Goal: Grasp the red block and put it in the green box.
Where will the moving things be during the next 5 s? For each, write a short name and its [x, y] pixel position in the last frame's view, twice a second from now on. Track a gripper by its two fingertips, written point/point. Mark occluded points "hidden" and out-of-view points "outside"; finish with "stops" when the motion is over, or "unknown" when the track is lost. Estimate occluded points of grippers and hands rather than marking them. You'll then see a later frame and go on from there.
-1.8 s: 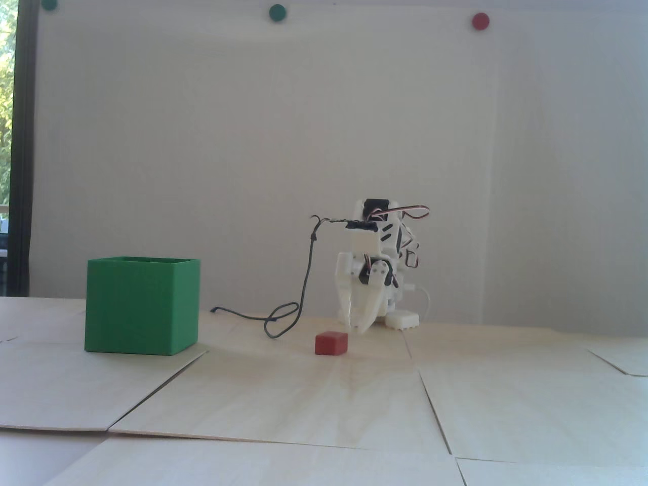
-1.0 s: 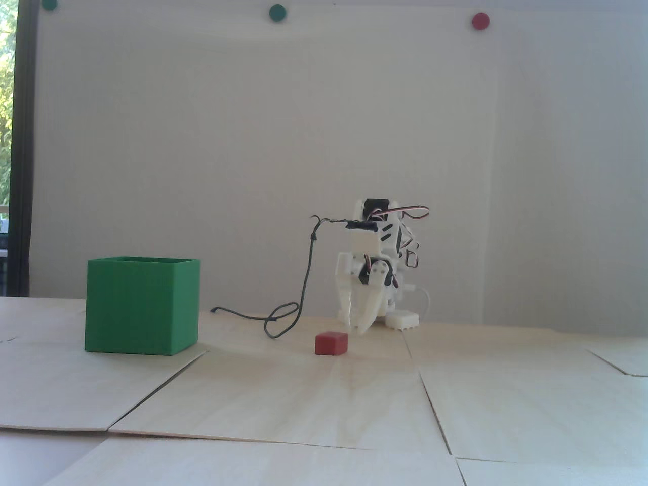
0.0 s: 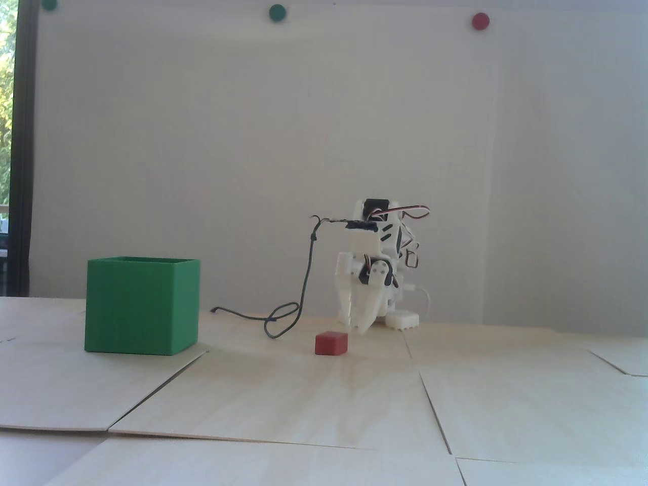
gripper: [356, 325]/[356, 325] [356, 325]/[356, 325] [377, 322]/[377, 322] [397, 280]/[407, 278] [402, 264]/[413, 261] [343, 317]/[353, 316] [328, 334]/[336, 334] [329, 339]/[356, 341] [335, 297]/[362, 301] [333, 327]/[360, 335] [332, 356]/[358, 367]

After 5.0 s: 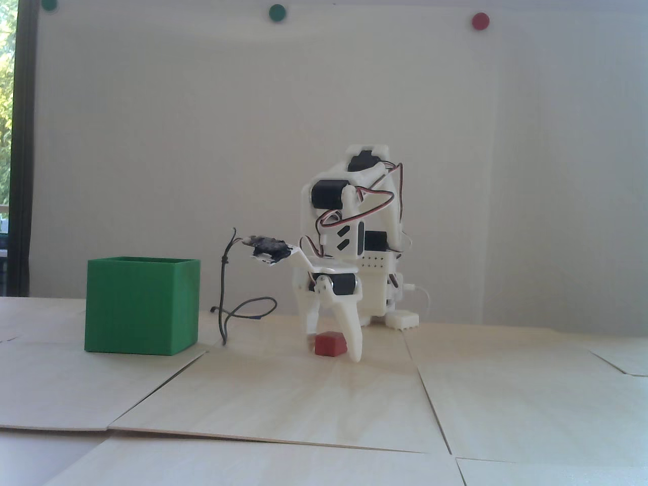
red block: [330, 344] [335, 344] [345, 345] [353, 345] stops
gripper: [332, 356]/[358, 367] [352, 359]/[379, 367] [357, 360]/[385, 368] [367, 361]/[396, 368] [359, 359]/[379, 370] [336, 312]/[351, 322] [345, 298]/[366, 304] [342, 334]/[371, 345] [357, 332]/[392, 345] [358, 323]/[392, 339] [360, 335]/[394, 352]

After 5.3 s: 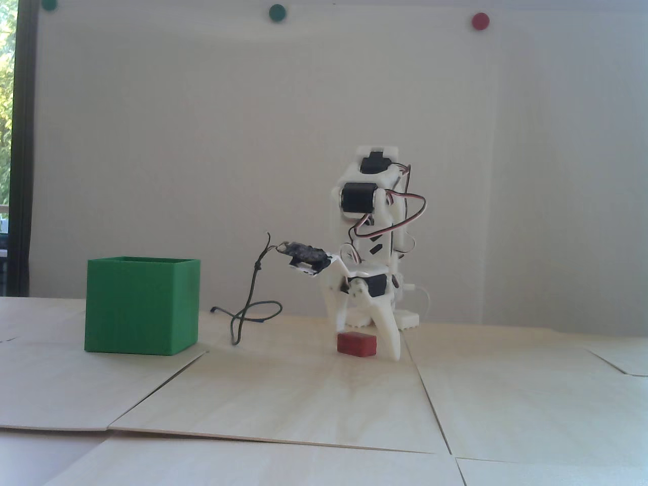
red block: [356, 344] [359, 343] [296, 187] [213, 132] [176, 174] [157, 160] [138, 146] hidden hidden hidden hidden
gripper: [359, 341]/[389, 357] [360, 342]/[371, 348] [297, 206]/[306, 203] [203, 125]/[209, 118] [171, 172]/[178, 165] [154, 154]/[163, 147] [130, 139]/[137, 130] [131, 138]/[149, 120] [158, 167]/[158, 167] [305, 192]/[305, 192] [367, 306]/[367, 306]

